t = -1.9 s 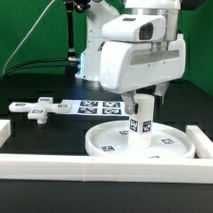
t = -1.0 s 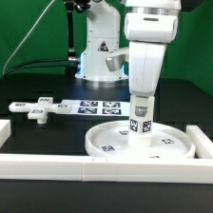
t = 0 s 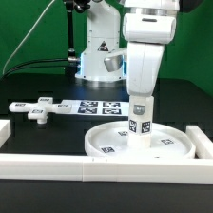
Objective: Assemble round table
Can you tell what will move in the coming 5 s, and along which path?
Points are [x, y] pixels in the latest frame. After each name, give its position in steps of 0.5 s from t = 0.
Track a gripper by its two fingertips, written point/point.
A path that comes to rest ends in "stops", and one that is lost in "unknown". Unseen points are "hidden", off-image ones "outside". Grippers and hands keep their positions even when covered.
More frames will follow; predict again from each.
gripper: [139, 113]/[141, 106] [133, 111]/[149, 107] [132, 110]/[152, 108] [130, 109]/[153, 110] [132, 108]/[153, 111] [135, 107]/[149, 112] [139, 107]/[148, 113] [137, 100]/[161, 106] [138, 101]/[163, 108] [131, 99]/[162, 104] [131, 101]/[167, 100]

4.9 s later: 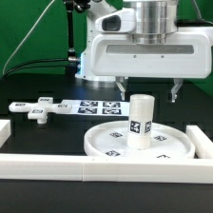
gripper: [130, 100]/[167, 101] [129, 103]/[163, 100] [100, 97]/[130, 93] [91, 99]/[120, 95] [35, 95]/[67, 92] [30, 100]/[58, 95] [29, 102]/[57, 97] [26, 104]/[52, 98] [26, 106]/[52, 100] [27, 110]/[52, 103] [26, 110]/[52, 104]

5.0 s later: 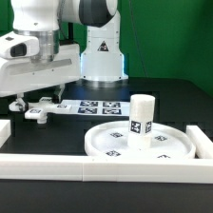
white cross-shaped table base: [41, 109] [41, 109] [41, 109] [41, 109] [40, 108] [60, 94] [82, 86] [106, 81] [133, 80] [143, 79] [144, 81]
gripper: [26, 110]/[52, 104] [26, 110]/[53, 104] [30, 110]/[58, 105] [26, 113]/[53, 107] [29, 112]/[49, 108] [46, 100]/[65, 96] [79, 85]/[100, 81] [83, 84]/[105, 81] [126, 78]/[148, 75] [130, 78]/[152, 76] [132, 82]/[154, 79]

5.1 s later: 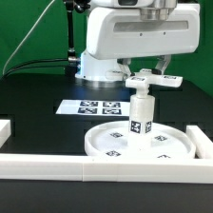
white cross-shaped table base: [144, 81] [144, 90] [144, 91] stops
gripper: [132, 83]/[154, 80] [133, 92]/[154, 89] [133, 92]/[154, 90] [133, 92]/[154, 90] [130, 92]/[155, 91] [133, 91]/[158, 93] [135, 90]/[156, 93] [138, 91]/[151, 94] [142, 91]/[147, 94] [140, 76]/[152, 77] [139, 77]/[166, 78]

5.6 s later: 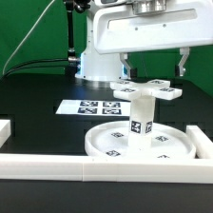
white cross-shaped table base: [145, 91] [145, 91] [145, 91] [145, 91] [145, 91] [145, 91] [145, 91] [144, 92] [142, 91] [140, 91] [139, 91]
gripper: [137, 78]/[175, 76] [140, 79]/[175, 75] [141, 79]/[168, 75] [148, 80]/[158, 76] [149, 81]/[150, 76] [147, 86]/[145, 80] [144, 90]/[142, 84] [143, 93]/[141, 87] [141, 93]/[140, 88] [140, 93]/[140, 89] [133, 93]/[144, 89]

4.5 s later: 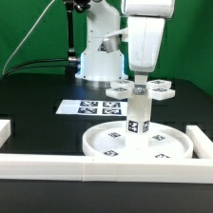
white cross-shaped table base: [140, 91] [139, 91] [142, 92] [142, 92] [143, 92] [144, 92] stops
gripper: [140, 93]/[140, 89] [133, 93]/[144, 89] [131, 92]/[152, 91] [130, 91]/[155, 91] [131, 91]/[155, 93] [135, 90]/[150, 94] [141, 90]/[146, 95] [143, 88]/[148, 96] [144, 78]/[156, 83] [136, 82]/[166, 84] [131, 83]/[168, 83]

